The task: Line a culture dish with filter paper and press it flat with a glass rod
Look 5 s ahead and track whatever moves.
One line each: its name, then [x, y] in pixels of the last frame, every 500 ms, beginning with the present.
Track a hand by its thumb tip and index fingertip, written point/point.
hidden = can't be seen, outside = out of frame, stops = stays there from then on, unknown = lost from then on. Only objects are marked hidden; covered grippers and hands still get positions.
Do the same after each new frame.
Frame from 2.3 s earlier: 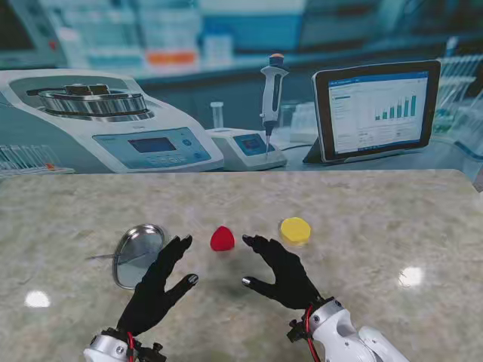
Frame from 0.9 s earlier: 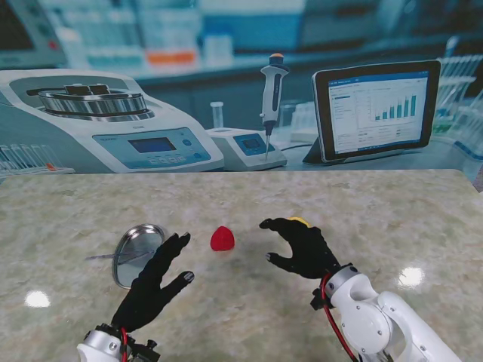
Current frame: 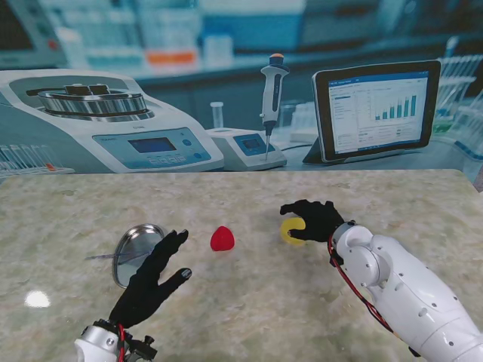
yellow culture dish lid: [295, 229] [295, 229] [295, 230] [295, 230] [295, 231] [295, 230] [295, 230] [295, 229] [295, 228] [293, 224] [285, 238]
right hand: [289, 233]/[281, 212] [286, 239]/[278, 216] [286, 247]/[277, 219] [290, 248]/[277, 221] [290, 247]/[276, 222] [291, 245]/[276, 224] [290, 244]/[276, 225] [289, 243]/[276, 225] [288, 242]/[275, 224] [287, 237]/[274, 219] [279, 252]/[264, 233]

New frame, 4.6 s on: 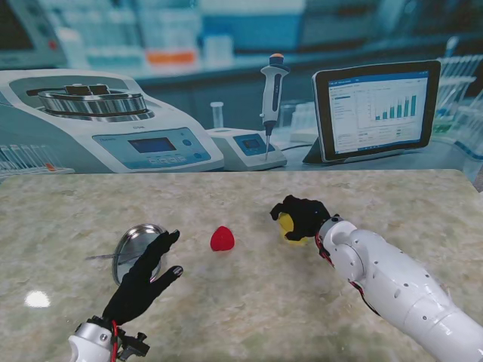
yellow culture dish lid: [293, 222] [283, 242] [270, 270] [264, 290] stops
right hand: [287, 236]/[273, 218] [276, 258]/[262, 238] [264, 287]/[247, 267] [260, 308]/[241, 289] [262, 314]/[241, 295] [258, 323]/[239, 290] [249, 296]/[234, 262] [239, 270]/[229, 234] [227, 257]/[221, 227] [221, 253]/[216, 227] [221, 257]/[215, 229]

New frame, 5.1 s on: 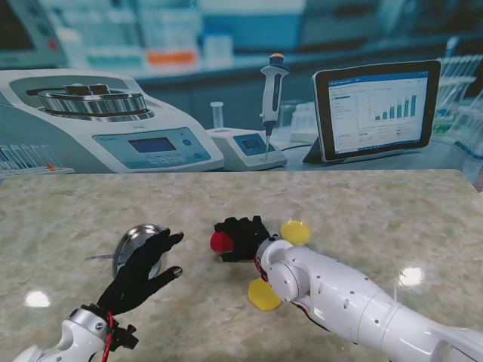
red filter paper: [222, 239] [222, 239] [222, 239] [222, 239] [222, 239] [223, 239] [223, 233] [225, 232] [231, 229] [243, 222] [259, 218]
right hand: [220, 257]/[215, 229] [221, 256]/[217, 225] [221, 259]/[216, 228] [223, 258]/[217, 228] [223, 257]/[217, 227] [223, 254]/[218, 225] [225, 241]/[221, 225] [227, 236]/[224, 225] [233, 230]/[231, 221] [246, 223]/[243, 215] [261, 218]/[259, 210]

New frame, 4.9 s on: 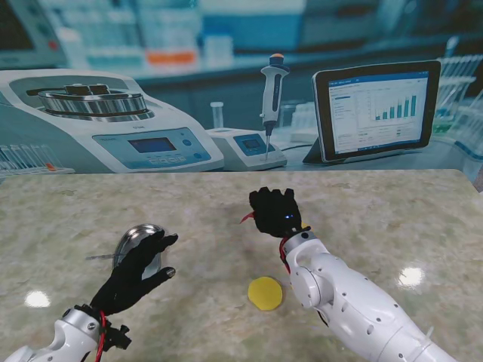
red filter paper: [254, 217] [283, 220] [296, 221] [301, 222] [296, 224] [294, 227] stops
right hand: [256, 218]/[254, 210] [285, 221]/[281, 213] [297, 221]/[293, 213] [302, 222]/[299, 213] [300, 228]/[295, 217] [298, 236]/[292, 222] [297, 240]/[291, 222] [297, 241]/[292, 219] [294, 241]/[291, 216] [285, 239]/[289, 210] [269, 241]/[274, 207]

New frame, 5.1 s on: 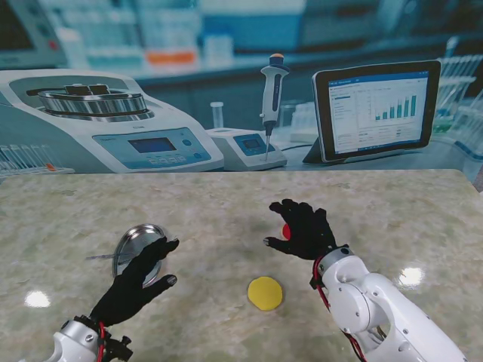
left hand: [176, 279]/[178, 241] [183, 277]/[183, 237] [183, 271]/[179, 232] [171, 261]/[168, 224] [141, 256]/[140, 224] [122, 255]/[121, 232] [105, 255]/[102, 242] [106, 258]/[104, 247] [107, 261]/[109, 249] [109, 262]/[108, 252] [110, 260]/[108, 253]
right hand: [265, 241]/[270, 207] [245, 259]/[250, 220] [235, 278]/[237, 235] [237, 277]/[239, 236] [241, 274]/[244, 234] stops

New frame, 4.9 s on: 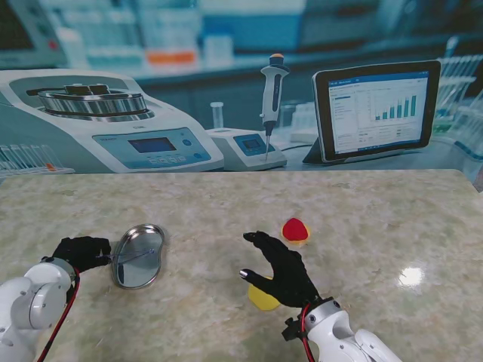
glass rod: [120, 255] [120, 254] [118, 250] [116, 241] [132, 237] [160, 248] [183, 262] [195, 269] [202, 273] stops
left hand: [110, 260]/[108, 253] [110, 259]/[107, 253] [108, 256]/[105, 250] [107, 248]/[102, 243] [121, 245]/[117, 239] [146, 257]/[142, 249] [169, 269]/[166, 261] [181, 276]/[178, 267] [187, 279]/[184, 269] stops
right hand: [241, 273]/[244, 235] [241, 272]/[244, 236] [241, 272]/[244, 236] [241, 272]/[245, 236] [244, 270]/[246, 236] [250, 266]/[246, 234] [246, 265]/[238, 236] [234, 274]/[222, 251] [225, 283]/[213, 267] [217, 291]/[208, 280] [212, 296]/[208, 289]

